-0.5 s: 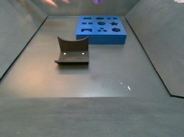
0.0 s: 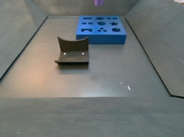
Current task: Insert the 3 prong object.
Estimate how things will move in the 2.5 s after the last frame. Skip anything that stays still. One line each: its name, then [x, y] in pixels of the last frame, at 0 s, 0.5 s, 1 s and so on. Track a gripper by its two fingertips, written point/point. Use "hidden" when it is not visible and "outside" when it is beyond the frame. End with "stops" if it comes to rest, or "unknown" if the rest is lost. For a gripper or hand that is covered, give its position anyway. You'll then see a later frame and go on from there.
purple three-prong peg: [99, 2] [102, 6] [104, 11] [104, 13] [104, 14] [106, 17]
robot gripper: outside outside outside [99, 1]/[112, 2] [99, 4]/[113, 6] [101, 10]/[114, 13]

